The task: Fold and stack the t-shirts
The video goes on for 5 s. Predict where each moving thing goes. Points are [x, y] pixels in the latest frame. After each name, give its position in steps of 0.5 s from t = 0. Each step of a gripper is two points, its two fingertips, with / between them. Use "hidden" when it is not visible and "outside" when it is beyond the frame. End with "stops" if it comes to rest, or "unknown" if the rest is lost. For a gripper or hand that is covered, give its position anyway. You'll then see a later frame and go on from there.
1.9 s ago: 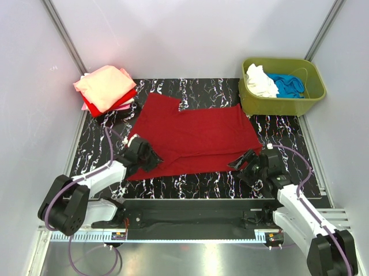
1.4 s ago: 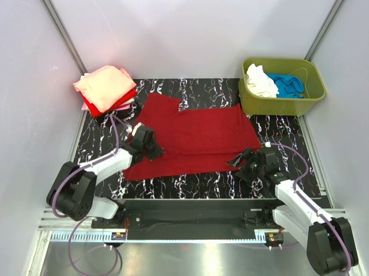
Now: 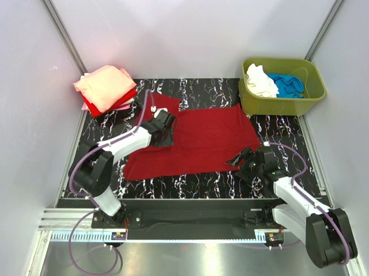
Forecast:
dark red t-shirt: [189, 140] [189, 140] [189, 140] [189, 140] [189, 140] [189, 140] [189, 140] [188, 144] [188, 149] [187, 154] [187, 157]
left gripper: [174, 144]/[168, 145] [176, 150]/[170, 150] [176, 147]/[172, 148] [162, 134]/[157, 135] [154, 141]/[146, 145] [150, 154]/[138, 163] [145, 167]/[130, 181] [140, 169]/[129, 180] [135, 171]/[128, 178] [131, 173]/[126, 177] [137, 145]/[124, 151]
right gripper: [225, 162]/[235, 174] [225, 162]/[235, 174] [224, 162]/[234, 174] [224, 162]/[234, 174] [233, 161]/[242, 173] [244, 159]/[252, 173] [256, 158]/[263, 173] [256, 161]/[264, 174] [256, 163]/[264, 177] [256, 166]/[264, 179] [246, 149]/[258, 165]

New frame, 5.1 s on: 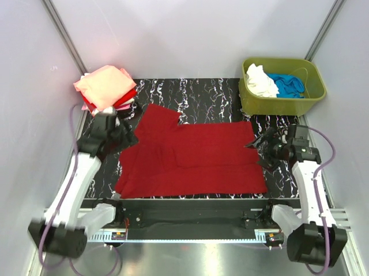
left gripper: [138, 141]/[124, 147] [146, 116]/[136, 120] [152, 102]/[143, 106] [152, 106]/[145, 109] [152, 108]/[148, 110] [149, 111]/[146, 113] [148, 113]/[144, 115] [148, 113]/[144, 115] [145, 114]/[142, 116] [128, 114]/[124, 117] [114, 115]/[101, 121]
right gripper: [244, 147]/[257, 163] [223, 159]/[239, 170] [210, 167]/[227, 175] [209, 166]/[226, 174] [210, 166]/[226, 174] [233, 136]/[245, 146] [248, 116]/[256, 125] [246, 116]/[255, 124] [243, 118]/[255, 125] [241, 116]/[252, 125] [231, 109]/[240, 118]

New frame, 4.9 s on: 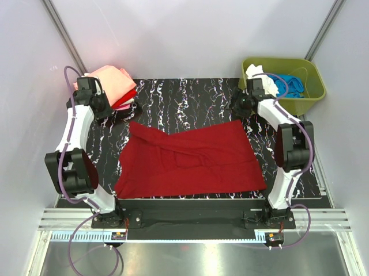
dark red t-shirt: [190, 161] [190, 161] [190, 161] [190, 161] [189, 161] [184, 160] [180, 158] [179, 158] [178, 158] [177, 158] [177, 154]
left gripper: [112, 115]/[101, 121] [122, 116]/[105, 122] [131, 122]/[119, 127] [136, 124]/[128, 128] [134, 123]/[130, 127] [123, 122]/[120, 125] [116, 122]/[113, 124] [113, 124]/[111, 126] [111, 125]/[109, 127] [111, 125]/[108, 127] [120, 117]/[118, 119]
right gripper: [231, 108]/[240, 118] [231, 117]/[243, 122] [232, 124]/[245, 129] [232, 128]/[246, 134] [231, 128]/[245, 134] [229, 122]/[242, 128] [228, 114]/[239, 121] [221, 113]/[234, 117] [217, 111]/[230, 115] [218, 110]/[225, 112] [223, 104]/[226, 105]

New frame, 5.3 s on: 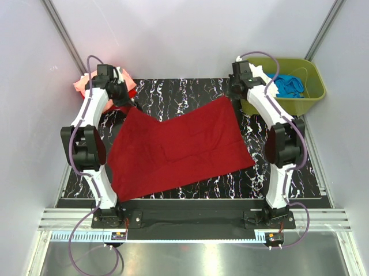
dark red t-shirt: [178, 149] [178, 150] [178, 155] [179, 159] [179, 160] [179, 162] [179, 163] [181, 162] [182, 159] [180, 155] [180, 155]
left gripper: [133, 106]/[130, 108] [135, 110]/[132, 112] [131, 124]/[128, 126] [123, 134]/[120, 136] [118, 140]/[115, 142] [122, 153]/[111, 157] [129, 161]/[112, 169] [139, 160]/[125, 167] [163, 136]/[153, 141] [184, 93]/[171, 98] [154, 105]/[145, 108]
right gripper: [228, 96]/[232, 98] [235, 102]/[238, 104] [240, 112]/[243, 114] [243, 119]/[246, 122] [244, 121]/[247, 123] [241, 126]/[251, 130] [232, 130]/[247, 136] [225, 138]/[239, 144] [204, 170]/[218, 170] [174, 189]/[190, 183] [190, 133]/[207, 134]

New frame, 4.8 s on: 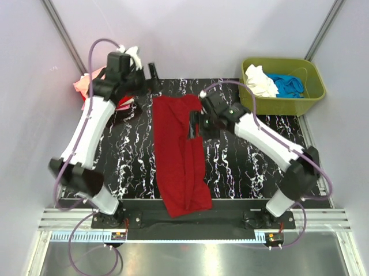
left gripper: [158, 89]/[149, 93] [147, 138]/[136, 141] [139, 156]/[129, 160] [137, 156]/[128, 160] stops
right gripper: [191, 139]/[208, 138] [189, 123]/[204, 124] [190, 117]/[203, 119] [193, 116]/[201, 119] [192, 117]/[196, 118] [176, 119]/[180, 120] [166, 125]/[175, 124] [170, 119]/[184, 118] [179, 109]/[193, 111] [178, 112]/[189, 115] [177, 113]/[186, 116]

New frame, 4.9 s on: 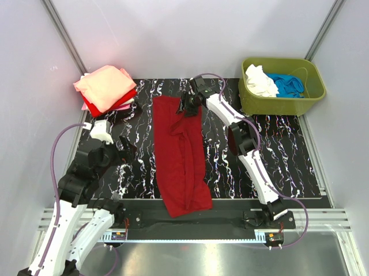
dark red t-shirt: [180, 155] [180, 155] [180, 155] [180, 155] [180, 155] [180, 155] [180, 155] [181, 155] [181, 155] [181, 152] [181, 139]
left gripper: [135, 157]/[126, 162] [135, 157]/[126, 162] [134, 158]/[125, 162] [134, 158]/[125, 162] [134, 158]/[125, 162] [134, 158]/[125, 162] [134, 157]/[125, 162] [137, 155]/[127, 159] [158, 141]/[140, 144] [173, 128]/[150, 130] [172, 114]/[150, 117]
right gripper: [177, 113]/[186, 116] [178, 114]/[182, 115] [159, 116]/[164, 117] [152, 112]/[166, 119] [182, 123]/[199, 127] [181, 151]/[198, 152] [167, 158]/[185, 157] [160, 166]/[178, 165] [178, 139]/[195, 139] [194, 114]/[209, 118] [200, 96]/[213, 106]

